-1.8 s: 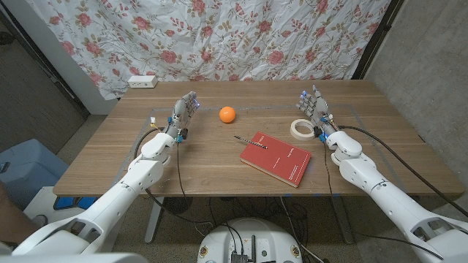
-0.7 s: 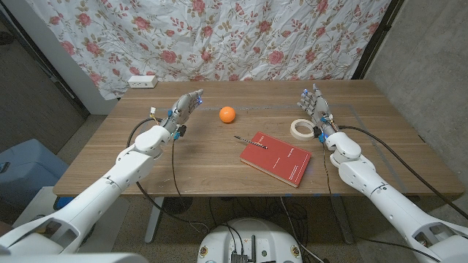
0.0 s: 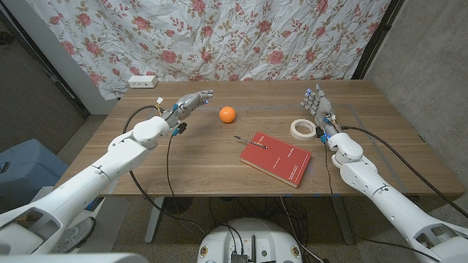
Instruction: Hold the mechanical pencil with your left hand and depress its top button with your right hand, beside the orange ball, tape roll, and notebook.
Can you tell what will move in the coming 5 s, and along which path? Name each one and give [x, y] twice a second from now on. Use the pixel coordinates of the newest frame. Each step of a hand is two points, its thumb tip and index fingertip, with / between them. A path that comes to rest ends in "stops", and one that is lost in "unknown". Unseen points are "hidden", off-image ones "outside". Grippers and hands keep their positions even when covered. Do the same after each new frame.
left hand: [208, 102]/[214, 91] [219, 99]/[221, 93] [227, 107]/[229, 98] [232, 114]/[235, 103] [233, 119]/[238, 107] [233, 124]/[239, 111] [233, 129]/[241, 116] [233, 134]/[243, 121] [235, 138]/[246, 126] [238, 141]/[248, 130] [240, 143]/[249, 135]
right hand: [308, 91]/[317, 85] [311, 91]/[320, 86] [314, 91]/[323, 86] [316, 91]/[325, 86] [317, 91]/[326, 86] [318, 91]/[327, 86] [318, 92]/[328, 86] [319, 92]/[329, 86] [320, 92]/[331, 87] stops

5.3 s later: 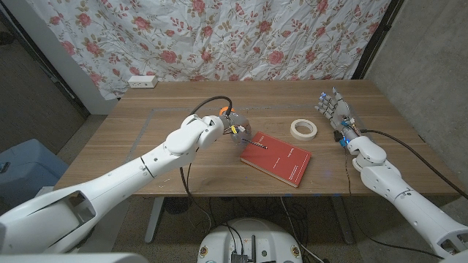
mechanical pencil: [251, 142] [251, 142] [251, 142] [251, 142] [251, 143] [250, 143] [250, 144] [249, 143] [247, 141] [245, 135] [243, 131]
left hand: [241, 144]/[249, 137] [242, 144]/[248, 139] [241, 143]/[246, 139] [241, 142]/[245, 138] [240, 142]/[244, 137] [240, 141]/[244, 137] [240, 140]/[243, 136] [239, 140]/[243, 136] [237, 137]/[241, 134] [235, 132]/[238, 129] [233, 129]/[237, 126]
right hand: [323, 94]/[334, 88] [322, 94]/[333, 88] [322, 94]/[332, 88] [321, 93]/[331, 88] [320, 93]/[331, 88] [319, 93]/[330, 88] [319, 93]/[330, 88] [320, 93]/[331, 88] [319, 91]/[330, 85] [317, 89]/[328, 83] [316, 87]/[325, 81]

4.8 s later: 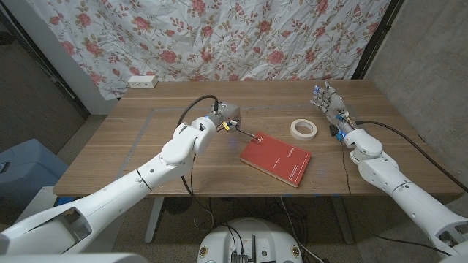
mechanical pencil: [244, 132] [242, 128] [241, 122] [243, 118] [246, 115] [251, 113] [254, 113] [257, 112] stops
left hand: [233, 130]/[237, 127] [232, 126]/[236, 123] [231, 121]/[235, 118] [233, 118]/[237, 115] [237, 116]/[240, 113] [241, 117]/[244, 113] [245, 118]/[246, 113] [248, 119]/[249, 113] [250, 119]/[252, 113] stops
right hand: [317, 88]/[326, 82] [314, 85]/[323, 80] [310, 86]/[317, 79] [304, 91]/[308, 78] [299, 93]/[301, 77] [299, 93]/[301, 75] [297, 89]/[298, 76] [295, 90]/[295, 78] [293, 93]/[292, 80] [290, 96]/[290, 83] [289, 100]/[289, 85]

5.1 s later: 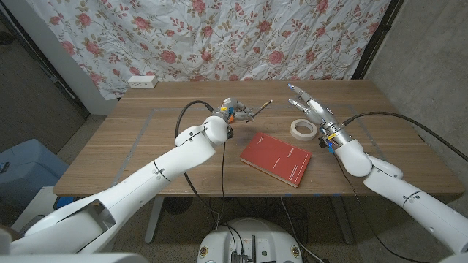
right hand: [289, 100]/[289, 85] [286, 103]/[285, 88] [282, 105]/[281, 90] [279, 106]/[278, 92] [278, 107]/[276, 93] [276, 108]/[274, 94] [276, 108]/[273, 95] stops

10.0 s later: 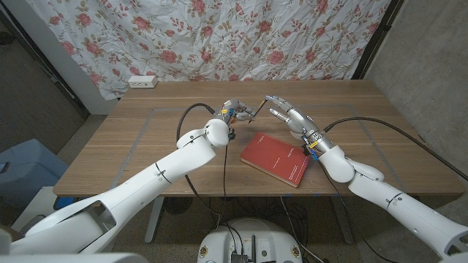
mechanical pencil: [257, 111] [257, 111] [257, 112] [257, 112] [257, 113] [257, 114] [256, 115] [254, 117] [253, 119] [251, 121] [249, 123]
left hand: [253, 119]/[254, 113] [253, 119]/[254, 113] [253, 120]/[254, 114] [253, 120]/[253, 114] [252, 121]/[252, 115] [251, 122]/[251, 116] [250, 123]/[250, 117] [247, 124]/[248, 118] [244, 124]/[246, 119] [242, 125]/[244, 120] [240, 126]/[244, 121]
right hand: [270, 110]/[265, 97] [270, 110]/[266, 97] [270, 110]/[266, 97] [271, 108]/[267, 96] [275, 106]/[270, 95] [279, 103]/[273, 93] [287, 100]/[280, 89] [294, 99]/[288, 87] [301, 99]/[296, 85] [306, 99]/[303, 84] [307, 99]/[307, 84]

